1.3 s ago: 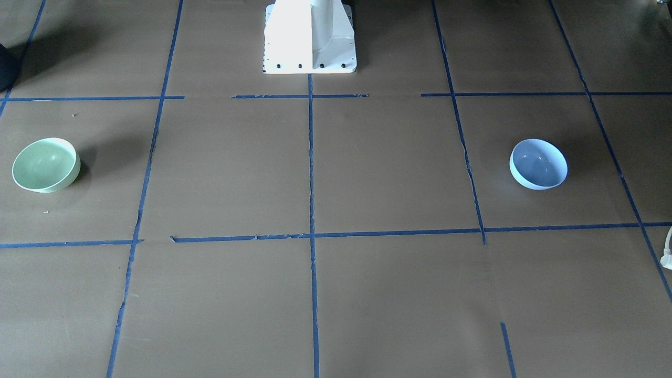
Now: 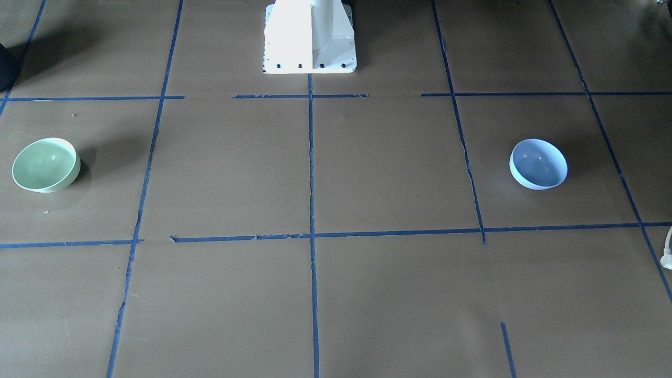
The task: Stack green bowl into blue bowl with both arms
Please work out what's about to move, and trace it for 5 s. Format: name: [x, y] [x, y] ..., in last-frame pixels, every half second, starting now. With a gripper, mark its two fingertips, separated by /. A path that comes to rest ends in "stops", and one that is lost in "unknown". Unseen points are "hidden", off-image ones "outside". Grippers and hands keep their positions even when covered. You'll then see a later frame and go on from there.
blue bowl: [538, 165] [538, 165] [535, 165] [532, 165] [465, 175] [387, 183] [356, 180] [326, 176] [313, 174] stops
green bowl: [46, 165] [46, 165] [46, 165] [46, 165] [46, 165] [46, 165] [46, 165] [46, 165] [46, 165] [46, 165] [108, 157]
robot's left gripper: outside [666, 150]/[631, 146] [598, 161]/[568, 159] [571, 170]/[544, 167] [495, 182]/[493, 182] [378, 180]/[376, 180] [337, 172]/[336, 172] [345, 174]/[326, 174] [365, 182]/[330, 182] [369, 185]/[334, 186] [373, 189]/[338, 189]
robot's right gripper: outside outside outside outside outside outside [2, 133]/outside [13, 136]/outside [39, 154]/[0, 162] [50, 177]/[17, 180] [55, 186]/[34, 188]

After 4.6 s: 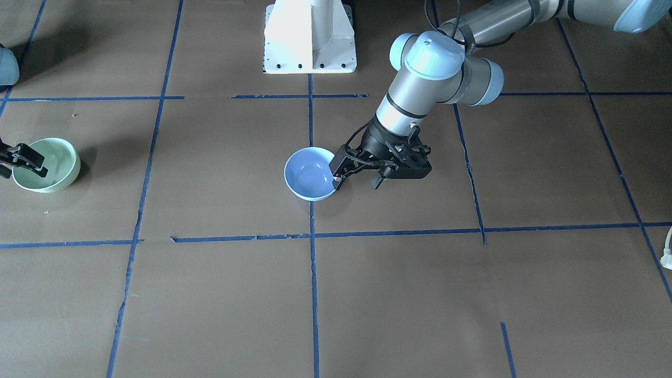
green bowl: [46, 165] [118, 155] [190, 146] [256, 139] [282, 153] [309, 166] stops
robot's left gripper: [370, 186]/[334, 186] [373, 189]/[338, 189] [376, 187]/[339, 186] [408, 170]/[372, 165] [418, 165]/[383, 159] [418, 165]/[383, 159] [441, 171]/[408, 169] [519, 172]/[485, 167] [635, 167]/[594, 158] outside outside
robot's right gripper: [51, 179]/[19, 182] [56, 186]/[38, 188] [98, 166]/[97, 166] [251, 142]/[249, 143] [299, 151]/[297, 151] [297, 165]/[294, 164] [262, 160]/[234, 158] [90, 176]/[61, 175] outside outside outside

